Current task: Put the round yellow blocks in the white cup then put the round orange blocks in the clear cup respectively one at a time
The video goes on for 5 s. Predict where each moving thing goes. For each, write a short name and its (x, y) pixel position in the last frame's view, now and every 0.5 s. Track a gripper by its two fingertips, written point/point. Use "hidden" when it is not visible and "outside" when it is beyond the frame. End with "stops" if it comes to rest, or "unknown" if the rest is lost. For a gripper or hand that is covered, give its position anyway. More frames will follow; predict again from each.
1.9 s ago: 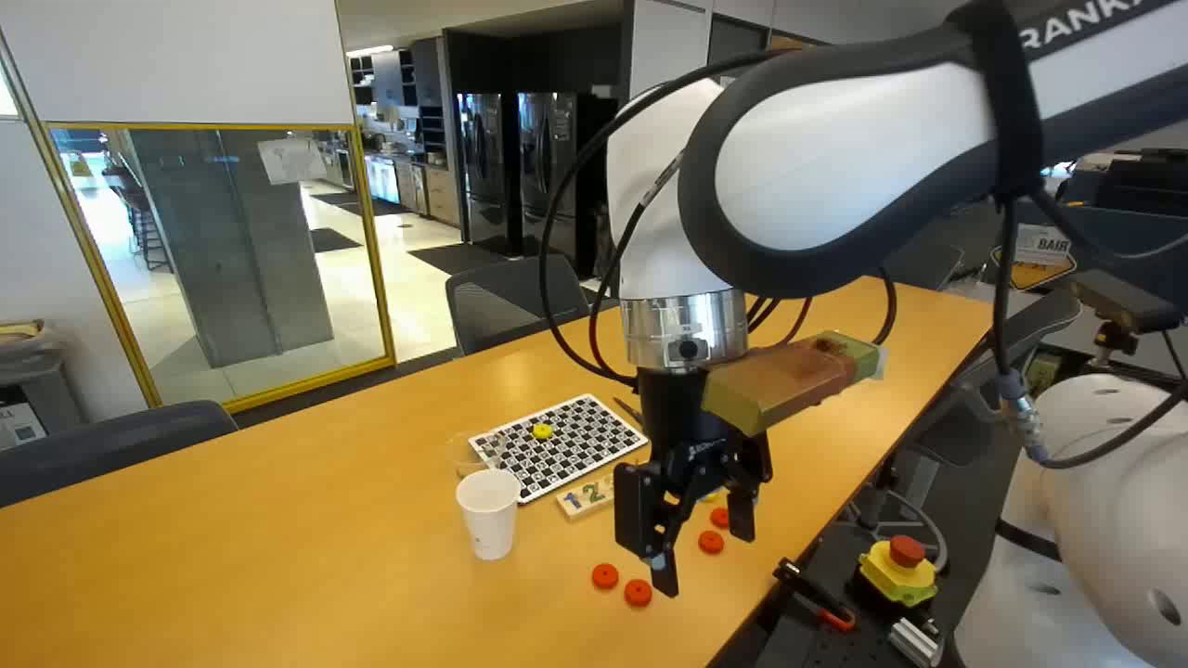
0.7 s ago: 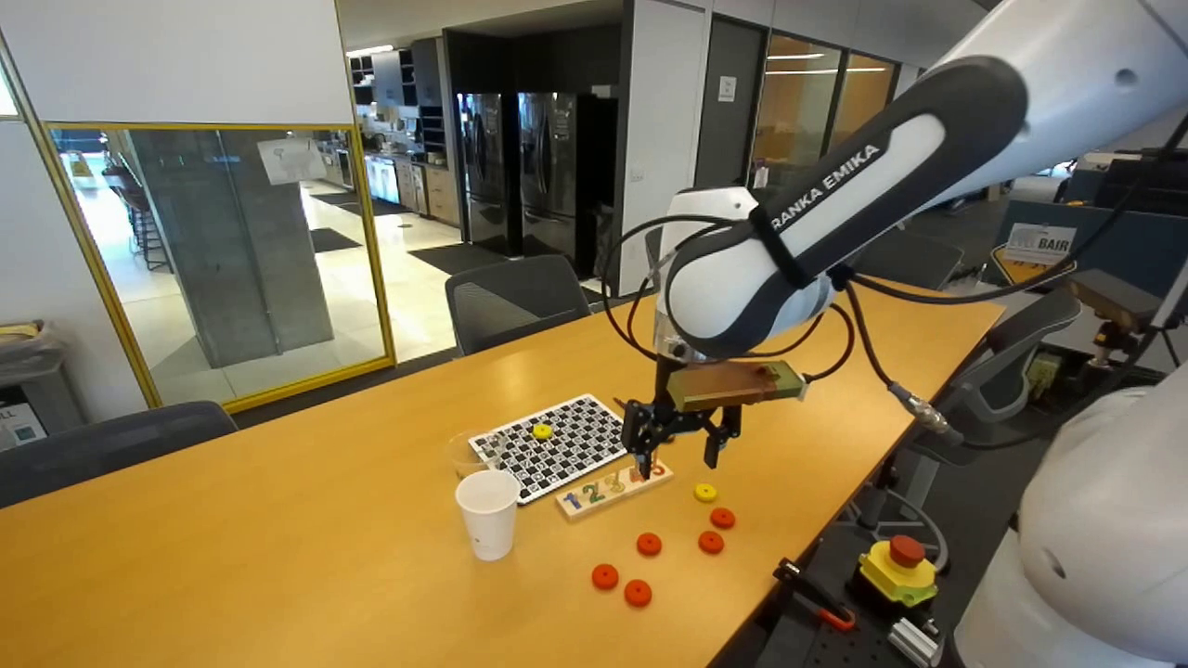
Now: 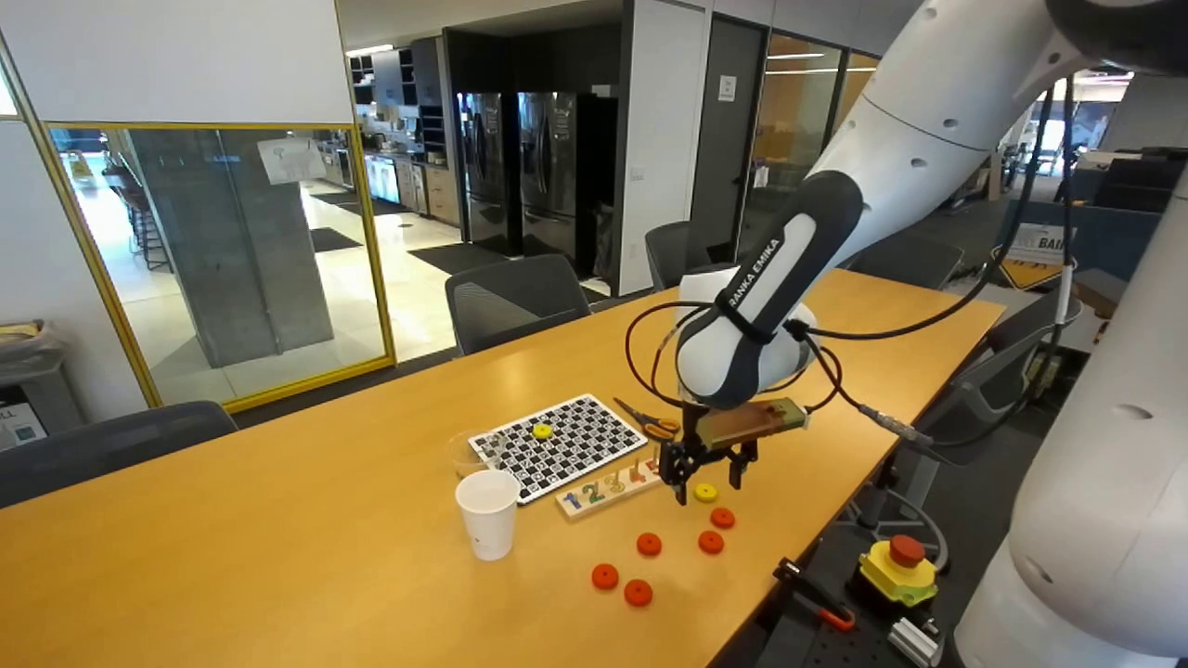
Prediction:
round yellow block: (705, 492) (705, 492) (705, 492) (705, 492) (705, 492) (706, 492) (700, 493) (649, 476) (580, 460) (529, 468) (499, 478)
gripper: (732, 486)/(683, 501) (727, 484)/(682, 495) (728, 482)/(684, 491) (726, 486)/(683, 494) (727, 488)/(684, 496) (721, 491)/(692, 496) (716, 495)/(695, 498) (659, 474)/(638, 477) (589, 455)/(566, 459) (537, 463)/(513, 467) (507, 473)/(483, 478)

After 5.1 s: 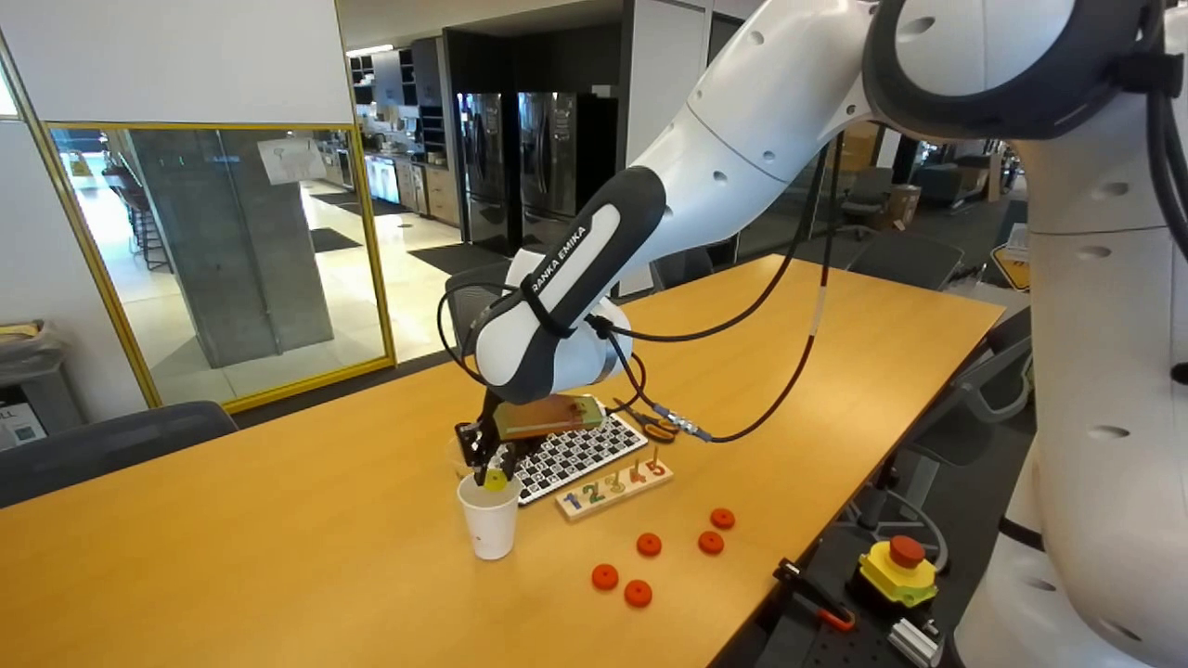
gripper: (504, 476)/(480, 481) (513, 476)/(466, 485) (504, 445)/(446, 443) (513, 410)/(462, 394) (539, 420)/(500, 396) (549, 434)/(521, 407) (543, 439)/(521, 413) (549, 438)/(529, 414) (553, 440)/(533, 416) (549, 435)/(536, 420) (545, 435)/(535, 424)

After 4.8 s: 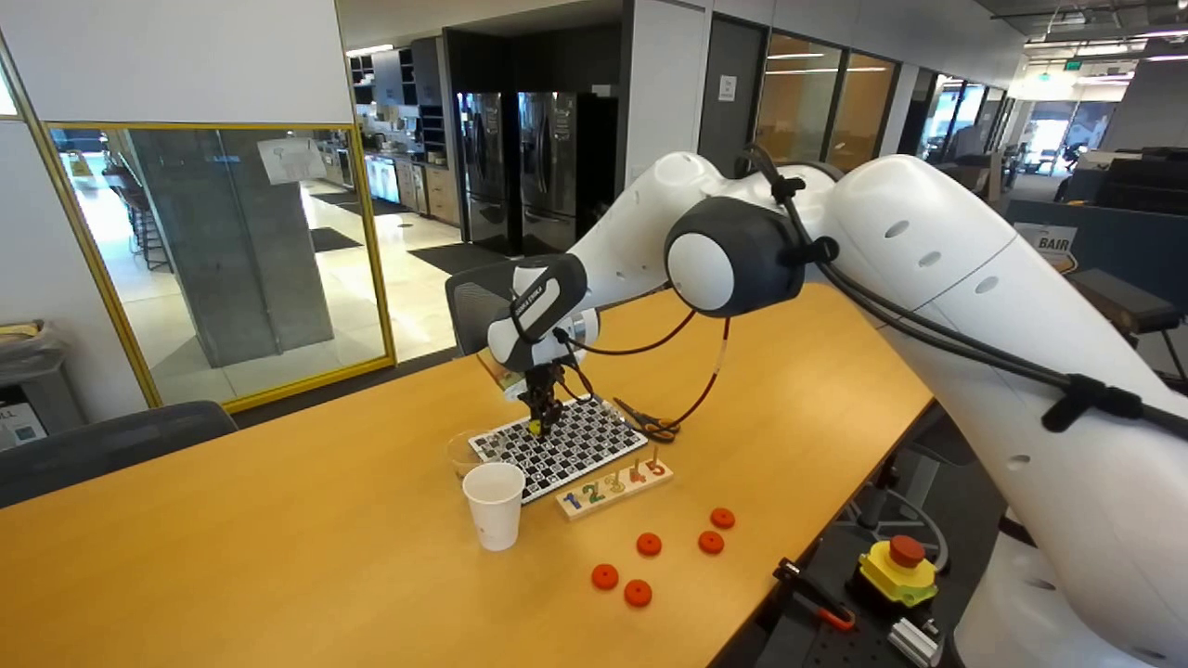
round yellow block: (538, 427) (526, 430) (524, 407) (497, 434) (496, 462) hidden hidden hidden hidden hidden hidden
gripper: (547, 433)/(538, 422) (535, 438)/(524, 428) (538, 409)/(524, 399) (510, 437)/(489, 427) (510, 469)/(486, 462) (518, 473)/(494, 467) (525, 477)/(487, 469) (553, 466)/(494, 466) (601, 467)/(541, 484) (624, 504)/(581, 537) (614, 534)/(585, 576)

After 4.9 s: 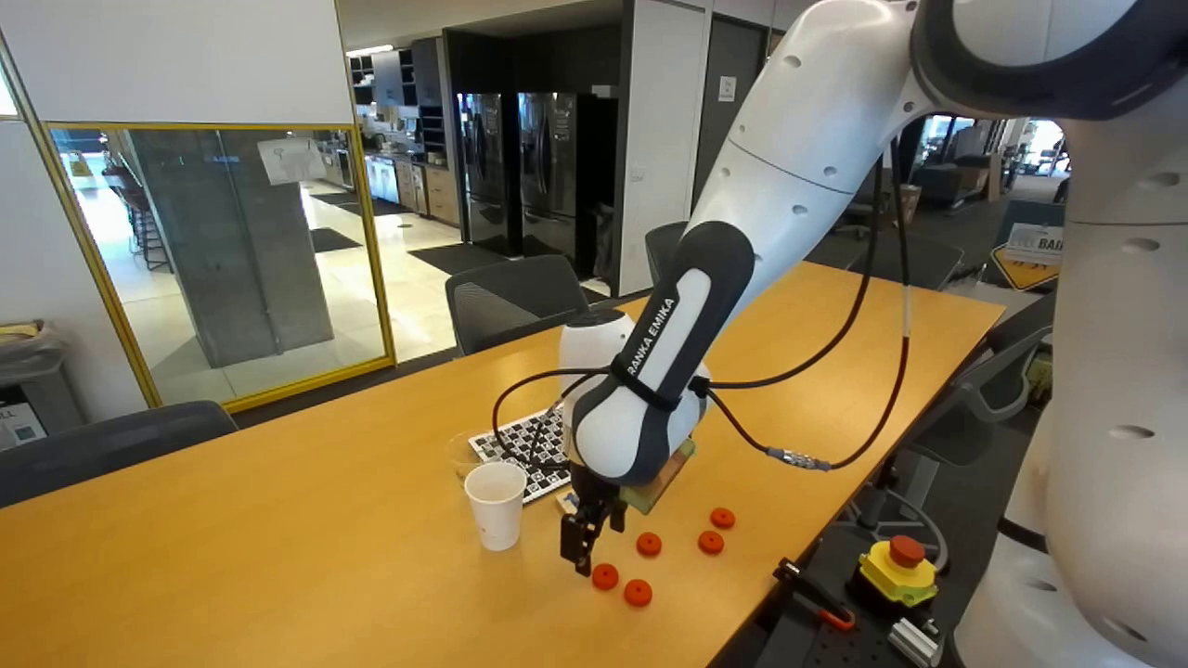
round orange block: (605, 577) (605, 577) (605, 577) (605, 577) (605, 572) (588, 532) (547, 475) (505, 446) (474, 439) (466, 443) hidden
gripper: (614, 530)/(584, 571) (614, 547)/(595, 592) (617, 554)/(601, 600) (613, 551)/(597, 597) (605, 560)/(597, 583) (591, 533)/(579, 551) (557, 461)/(537, 475) (511, 435)/(487, 442) (484, 436)/(459, 440) (478, 441)/(453, 444) (487, 436)/(446, 441)

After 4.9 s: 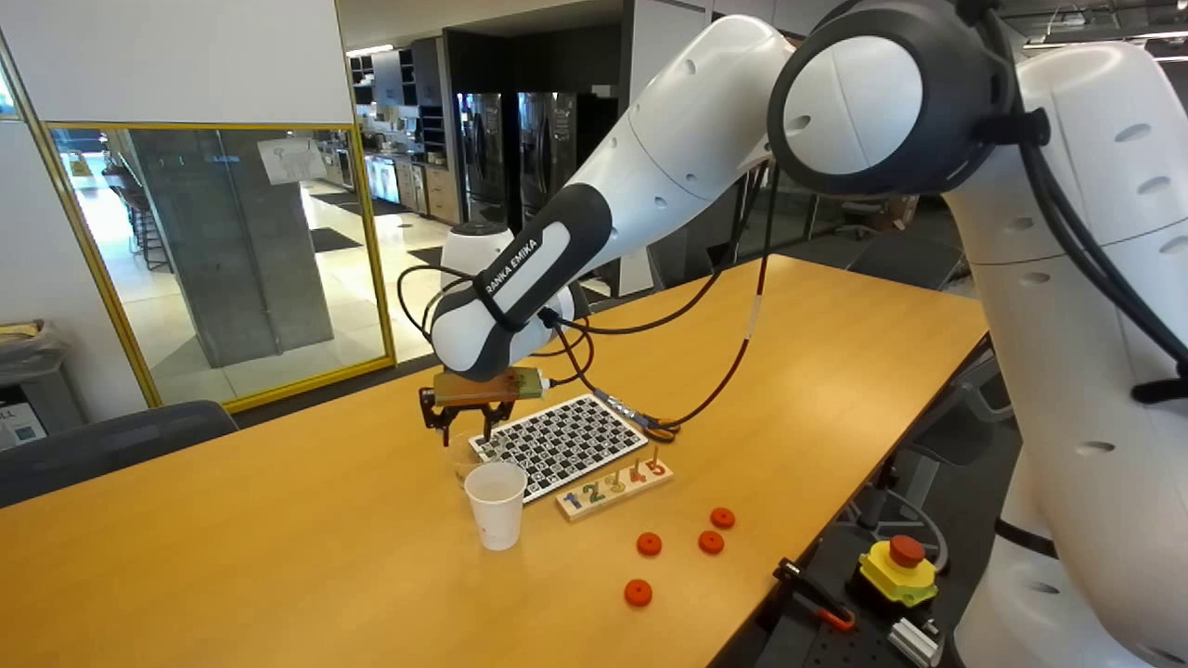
gripper: (485, 437)/(448, 442) (511, 430)/(455, 437) (564, 445)/(504, 460) (631, 500)/(570, 511) (667, 554)/(606, 560) (661, 582)/(599, 589) (660, 593)/(599, 600) (657, 589)/(596, 593) (658, 590)/(597, 593) (640, 592)/(608, 594) (634, 583)/(607, 584)

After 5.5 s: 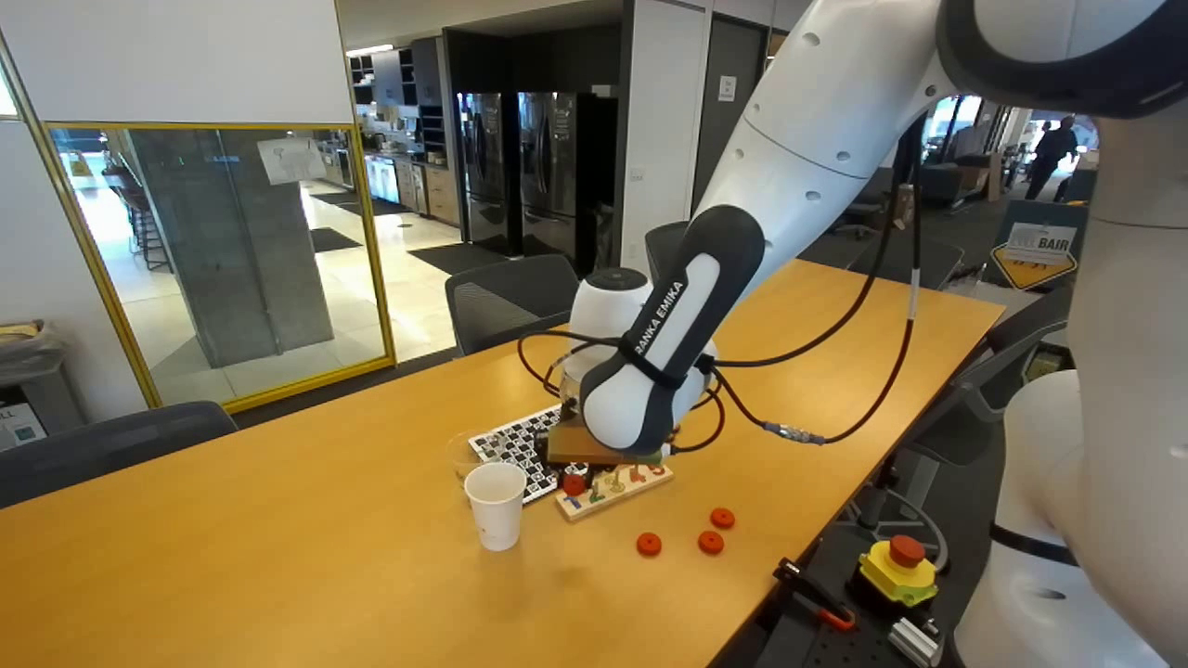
round orange block: (574, 484) (518, 451) (479, 432) (473, 437) hidden hidden hidden hidden hidden hidden hidden
gripper: (584, 482)/(559, 482) (522, 437)/(497, 436) (489, 431)/(464, 430) (486, 437)/(462, 436) (500, 439)/(460, 440) (539, 429)/(484, 434) (623, 445)/(567, 450) (679, 491)/(624, 499) (675, 531)/(620, 537) stops

